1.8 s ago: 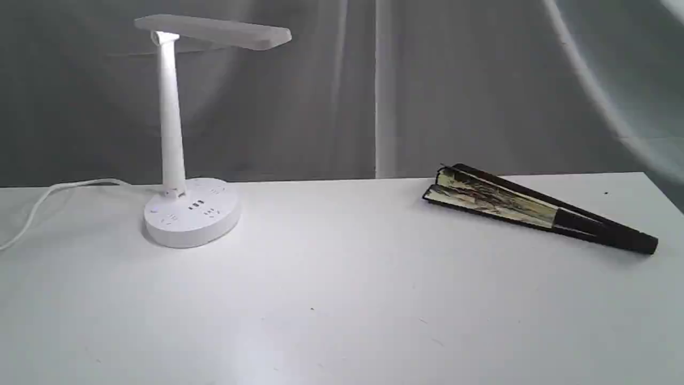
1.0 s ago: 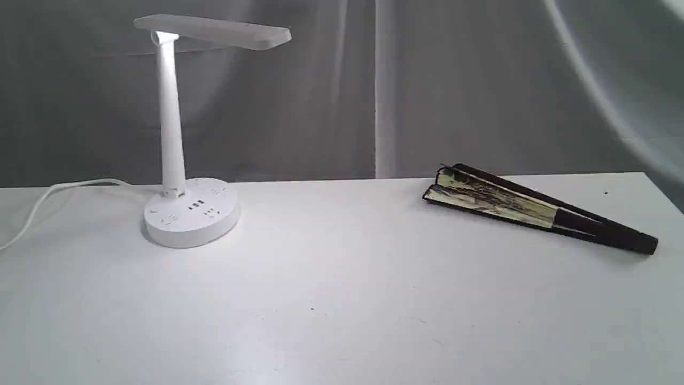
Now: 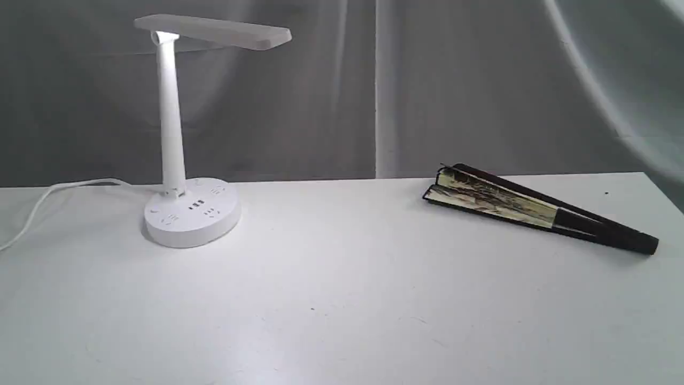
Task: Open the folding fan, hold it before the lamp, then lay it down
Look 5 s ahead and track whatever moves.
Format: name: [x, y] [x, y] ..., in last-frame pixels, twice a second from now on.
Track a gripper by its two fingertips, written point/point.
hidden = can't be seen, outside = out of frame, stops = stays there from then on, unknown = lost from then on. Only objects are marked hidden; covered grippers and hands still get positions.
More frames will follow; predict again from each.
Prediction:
painted folding fan: [528, 206] [528, 206] [528, 206] [528, 206] [528, 206] [528, 206] [528, 206] [524, 209] [514, 214] [450, 232] [366, 261]
robot's left gripper: outside outside outside outside outside [113, 247]/[113, 247] [143, 266]/[143, 266] stops
robot's right gripper: outside outside outside outside outside [582, 151]/[582, 151] [573, 149]/[582, 149] [533, 201]/[575, 202] [531, 225]/[568, 224] [458, 242]/[492, 237] [368, 277]/[400, 264]

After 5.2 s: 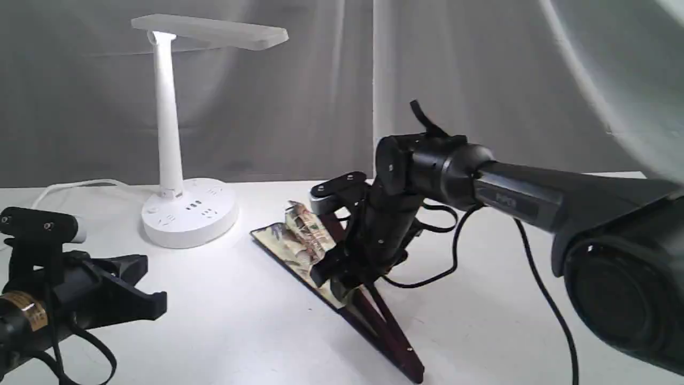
painted folding fan: [332, 275] [308, 290] [284, 306] [269, 315] stops
robot's right gripper: [336, 299]/[368, 281] [285, 339]/[318, 314] [275, 320]/[314, 290] [272, 258]/[320, 232] [367, 230]/[379, 231] [301, 212]/[301, 212] [290, 237]/[290, 237] [291, 244]/[291, 244] [346, 254]/[346, 254] [421, 245]/[421, 245] [436, 220]/[436, 220]

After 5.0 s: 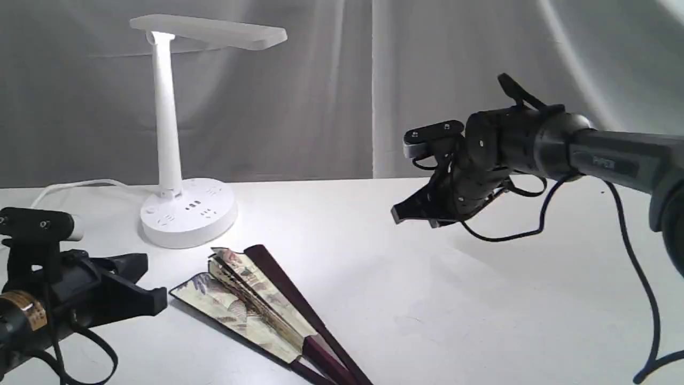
robot's left gripper: [147, 261]/[147, 261] [147, 261]/[147, 261] [147, 261]/[147, 261] [146, 264]/[146, 264] [124, 305]/[124, 305] [91, 363]/[92, 363] [96, 378]/[96, 378] [131, 307]/[131, 307] [109, 283]/[110, 283] [190, 292]/[190, 292] [233, 315]/[233, 315]
robot's right gripper: [436, 220]/[436, 220] [457, 204]/[457, 204] [495, 173]/[495, 173] [474, 161]/[474, 161] [453, 167]/[453, 167] [451, 166]/[451, 166] [417, 171]/[417, 171] [416, 175]/[416, 175] [416, 174]/[416, 174] [411, 172]/[411, 172] [357, 247]/[357, 247]

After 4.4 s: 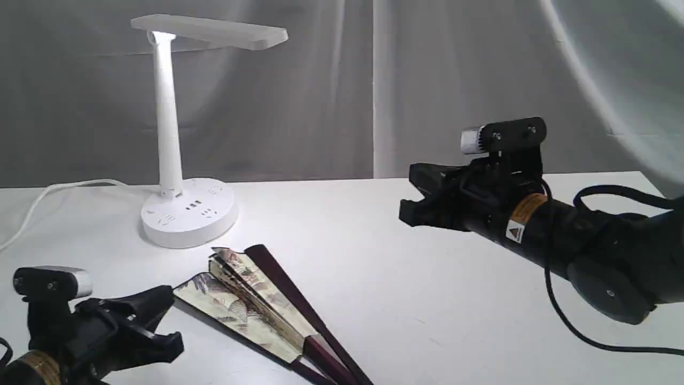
painted folding fan: [269, 315] [269, 315] [269, 315] [269, 315] [269, 315] [268, 316] [264, 318] [260, 317] [272, 292] [287, 240] [274, 206]
robot's left gripper: [164, 291]/[164, 291] [232, 313]/[232, 313] [232, 316]/[232, 316] [232, 316]/[232, 316] [232, 316]/[232, 316] [232, 316]/[232, 316] [231, 317]/[231, 317] [230, 317]/[230, 317] [232, 319]/[232, 319] [237, 318]/[237, 318] [223, 288]/[226, 281]
robot's right gripper: [416, 173]/[416, 173] [372, 236]/[372, 236] [346, 272]/[346, 272] [339, 280]/[355, 278] [308, 289]/[331, 290] [310, 306]/[334, 309] [294, 319]/[309, 318] [297, 318]/[306, 317] [284, 300]/[289, 300] [319, 225]/[322, 228] [310, 193]/[311, 197]

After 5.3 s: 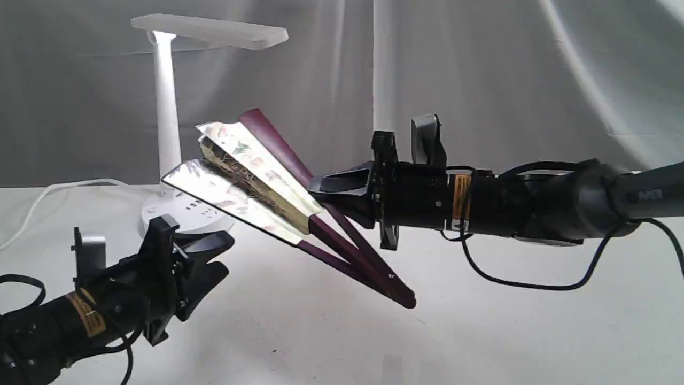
painted folding fan: [273, 200] [276, 201] [279, 202] [274, 208] [274, 210] [274, 212] [274, 216] [273, 216] [268, 217] [264, 217] [265, 224]
robot's left gripper: [226, 265]/[231, 234] [224, 262]/[227, 224] [215, 246]/[212, 190] [209, 208]/[206, 155] [214, 215]/[212, 168] [213, 209]/[213, 199] [212, 201]/[212, 198] [213, 226]/[215, 200] [217, 214]/[220, 189] [215, 213]/[218, 188] [220, 199]/[220, 196]
robot's right gripper: [310, 185]/[311, 189] [312, 186]/[313, 190] [313, 189]/[314, 193] [308, 196]/[309, 200] [308, 195]/[309, 199] [308, 195]/[309, 199] [309, 201]/[311, 205] [309, 202]/[310, 206] [309, 194]/[311, 198] [291, 202]/[292, 206] [292, 206]/[293, 210]

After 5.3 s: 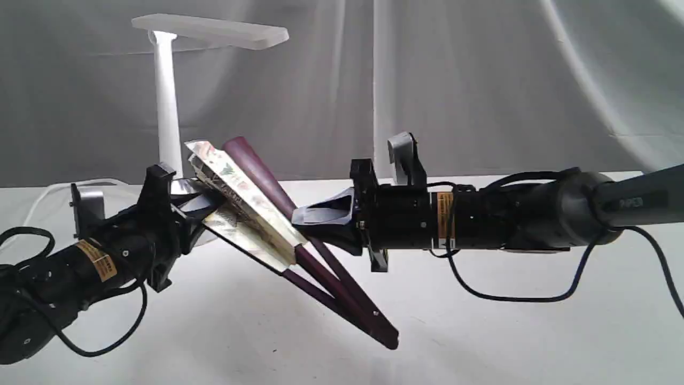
painted folding fan: [266, 229] [276, 255] [293, 281] [297, 284] [274, 286] [273, 287] [273, 287] [273, 284] [271, 278] [301, 249] [325, 217]
robot's left gripper: [224, 202]/[224, 200] [241, 220]/[241, 219] [262, 251]/[262, 250] [268, 254]/[268, 253] [252, 252]/[252, 251] [252, 252]/[252, 251] [252, 252]/[252, 252] [252, 252]/[252, 252] [252, 252]/[252, 252] [247, 240]/[247, 239] [230, 211]/[229, 210]
robot's right gripper: [291, 215]/[293, 219] [287, 217]/[298, 239] [309, 210]/[323, 234] [329, 220]/[343, 242] [342, 217]/[354, 242] [317, 237]/[333, 263] [300, 249]/[314, 268] [278, 256]/[288, 270] [281, 257]/[283, 260] [339, 215]/[340, 218] [429, 154]/[429, 158]

